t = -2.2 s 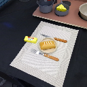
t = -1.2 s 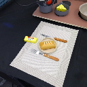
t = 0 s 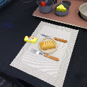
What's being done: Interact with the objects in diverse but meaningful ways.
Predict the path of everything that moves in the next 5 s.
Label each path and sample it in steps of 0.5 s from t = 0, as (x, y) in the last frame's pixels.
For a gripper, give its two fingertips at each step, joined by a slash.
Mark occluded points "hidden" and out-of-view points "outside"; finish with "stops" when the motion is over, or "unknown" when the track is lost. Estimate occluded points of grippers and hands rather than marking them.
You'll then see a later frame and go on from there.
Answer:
red toy tomato: (43, 4) (43, 4) (43, 4) (43, 4) (43, 4) (43, 4) (43, 4) (43, 4) (43, 3) (43, 4) (42, 6)
gray two-handled pot: (46, 6) (46, 6) (46, 6) (46, 6) (46, 6) (46, 6) (46, 6) (46, 6) (46, 6) (45, 6) (45, 8)
gripper: outside (48, 0)/outside (47, 2)/outside (47, 4)/outside (47, 7)/(49, 1) (47, 9)/(48, 3) (46, 11)/(47, 5) (46, 12)/(46, 6) (46, 10)/(46, 8) (46, 9)/(46, 9) (44, 11)/(44, 11)

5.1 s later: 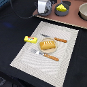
red toy tomato: (42, 6) (40, 11) (38, 16) (36, 20) (34, 23) (32, 24) (32, 24) (32, 24) (32, 24) hidden hidden
gray two-handled pot: (44, 8) (42, 13) (40, 18) (38, 21) (36, 24) (34, 25) stops
gripper: (43, 12)/(43, 12) (40, 16)/(40, 16) (37, 22)/(37, 21) (33, 26)/(33, 26) (32, 28)/(32, 28) (31, 29)/(31, 29) (29, 32)/(32, 28) (29, 31)/(34, 24) (30, 29)/(36, 22) (34, 29)/(40, 22) (37, 30)/(43, 23)

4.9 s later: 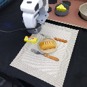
gripper: (37, 30)/(43, 22) (40, 32)/(46, 24) (43, 34)/(48, 26) (44, 37)/(47, 28) (45, 39)/(43, 30) (47, 43)/(45, 33) (48, 47)/(46, 37) (47, 48)/(45, 38) (46, 49)/(45, 39) (46, 49)/(45, 39) (46, 47)/(45, 41)

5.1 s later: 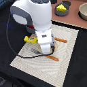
toy bread loaf: (47, 46) (50, 44) (52, 37) (49, 37) (43, 42) (37, 49) (33, 55) (31, 58) (29, 61) (29, 62) (29, 62)
gripper: (46, 47)/(45, 41) (49, 46)/(48, 39) (51, 38)/(49, 32) (49, 38)/(48, 32) (42, 45)/(42, 37) (35, 51)/(34, 44) (30, 57)/(30, 49) (27, 61)/(28, 53) (26, 65)/(27, 57) (26, 66)/(27, 57) (25, 68)/(27, 55)

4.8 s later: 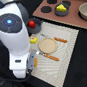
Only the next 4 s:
gripper: (25, 68)/(27, 55) (25, 68)/(27, 55) (26, 67)/(28, 54) (27, 65)/(29, 52) (31, 58)/(31, 45) (37, 51)/(35, 39) (39, 48)/(37, 37) (36, 46)/(40, 35) (35, 41)/(44, 31)

